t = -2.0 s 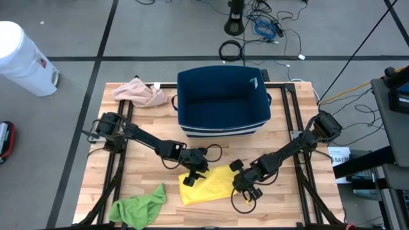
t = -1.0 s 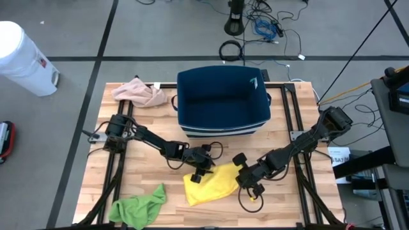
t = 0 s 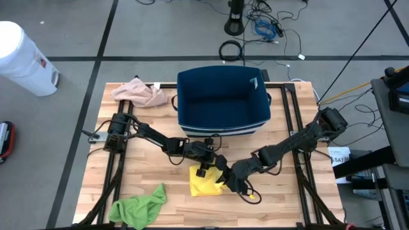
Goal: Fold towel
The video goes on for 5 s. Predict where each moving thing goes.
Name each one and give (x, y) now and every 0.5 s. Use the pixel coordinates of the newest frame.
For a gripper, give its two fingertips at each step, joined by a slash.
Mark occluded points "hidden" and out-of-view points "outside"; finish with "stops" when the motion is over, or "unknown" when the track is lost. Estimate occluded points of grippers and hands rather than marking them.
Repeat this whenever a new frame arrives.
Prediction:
robot's left gripper: (220, 158)/(218, 166) (220, 158)/(218, 166) (220, 158)/(218, 166) (220, 158)/(218, 166) (220, 156)/(218, 163) (213, 153)/(212, 161) (206, 160)/(204, 167) (197, 153)/(195, 160) (190, 162)/(189, 170) (189, 160)/(187, 168) (192, 159)/(190, 167)
robot's right gripper: (216, 183)/(216, 183) (208, 185)/(208, 185) (206, 187)/(203, 183) (206, 186)/(203, 181) (220, 188)/(216, 183) (225, 191)/(221, 185) (220, 186)/(217, 183) (221, 185)/(221, 185) (221, 183)/(221, 183) (209, 176)/(209, 176) (202, 173)/(202, 173)

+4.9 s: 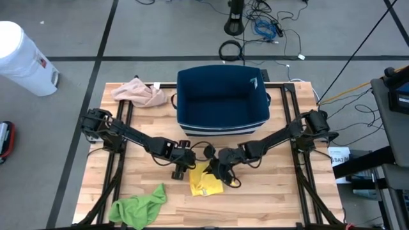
yellow towel: (206, 179) (206, 179) (206, 179) (206, 178) (217, 174) (242, 166) (255, 161) stops
robot's left gripper: (192, 160)/(190, 167) (192, 158)/(190, 166) (191, 158)/(189, 165) (190, 149)/(188, 157) (191, 150)/(189, 157) (191, 150)/(189, 158) (189, 162)/(186, 170) (170, 174)/(168, 182) (166, 179)/(165, 187) (164, 185)/(163, 193) (162, 187)/(162, 188)
robot's right gripper: (203, 172)/(203, 172) (200, 167)/(197, 161) (209, 181)/(205, 174) (208, 181)/(205, 175) (223, 176)/(219, 171) (252, 166)/(249, 160) (260, 160)/(258, 154) (239, 165)/(236, 159) (236, 168)/(233, 162) (237, 172)/(235, 166) (236, 173)/(233, 166)

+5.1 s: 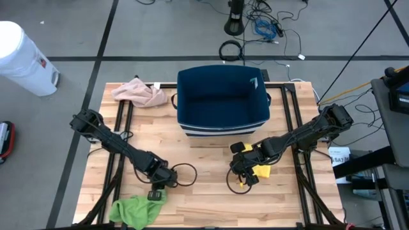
green towel: (139, 209) (166, 193) (193, 182) stops
robot's left gripper: (164, 187)/(164, 188) (194, 173)/(194, 173) (201, 177)/(201, 177) (198, 175)/(198, 175) (200, 166)/(199, 166) (199, 166)/(199, 166) (200, 166)/(200, 166) (200, 166)/(200, 166) stops
robot's right gripper: (236, 173)/(233, 166) (233, 177)/(230, 170) (227, 182)/(224, 175) (223, 177)/(220, 170) (222, 175)/(220, 168) (219, 171)/(217, 164) (216, 174)/(214, 168) stops

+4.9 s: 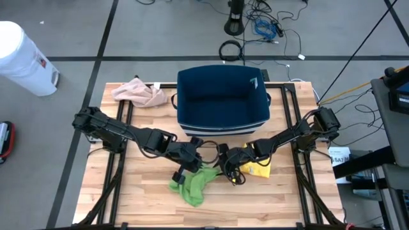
green towel: (194, 183) (195, 180) (194, 181) (194, 181) (194, 181) (194, 181) (194, 181) (197, 179) (207, 177) (218, 184) (216, 177)
robot's left gripper: (202, 166)/(202, 166) (207, 159)/(207, 159) (191, 176)/(191, 176) (186, 187)/(186, 188) (190, 180)/(190, 180) (191, 177)/(191, 177) (194, 176)/(194, 176) (196, 171)/(195, 172) (202, 163)/(202, 163) (197, 178)/(197, 179) (201, 157)/(201, 158)
robot's right gripper: (216, 174)/(213, 167) (216, 174)/(213, 167) (216, 171)/(214, 164) (208, 166)/(206, 159) (212, 171)/(209, 164) (215, 175)/(212, 168) (211, 169)/(209, 162) (211, 166)/(211, 164) (231, 173)/(230, 173) (251, 184)/(251, 184) (234, 156)/(234, 156)

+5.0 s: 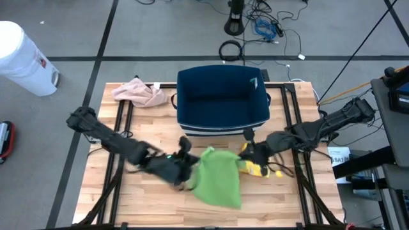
green towel: (216, 178) (215, 165) (215, 164) (214, 164) (214, 164) (214, 164) (214, 164) (214, 166) (214, 168) (216, 169) (216, 157)
robot's left gripper: (200, 159)/(200, 159) (201, 144)/(201, 145) (198, 146)/(198, 150) (195, 159)/(193, 164) (195, 185)/(192, 189) (191, 187)/(188, 192) (194, 182)/(191, 186) (196, 178)/(194, 180) (194, 178)/(194, 178) (193, 169)/(193, 169) (195, 138)/(195, 138)
robot's right gripper: (235, 158)/(235, 158) (232, 143)/(232, 142) (236, 152)/(234, 144) (237, 179)/(233, 173) (234, 193)/(230, 187) (234, 190)/(230, 184) (233, 189)/(230, 183) (232, 188)/(229, 182) (231, 185)/(231, 185) (243, 174)/(243, 174) (236, 143)/(236, 143)

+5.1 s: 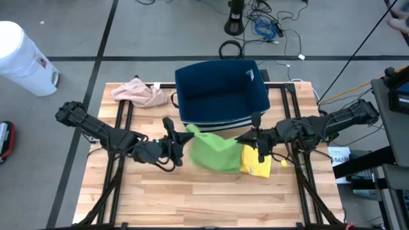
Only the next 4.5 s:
green towel: (215, 151) (215, 148) (211, 168) (208, 174) (208, 182) (208, 189) stops
robot's left gripper: (195, 134)/(195, 134) (190, 153)/(190, 153) (189, 183)/(189, 183) (184, 197)/(184, 197) (186, 208)/(185, 210) (189, 201)/(187, 207) (193, 186)/(191, 192) (196, 184)/(194, 189) (196, 188)/(194, 192) (197, 193)/(196, 194)
robot's right gripper: (235, 140)/(235, 140) (242, 158)/(242, 158) (237, 192)/(237, 192) (237, 203)/(237, 203) (240, 204)/(239, 203) (233, 196)/(228, 189) (225, 183)/(221, 178) (221, 175)/(217, 171) (221, 174)/(217, 169) (220, 170)/(217, 166)

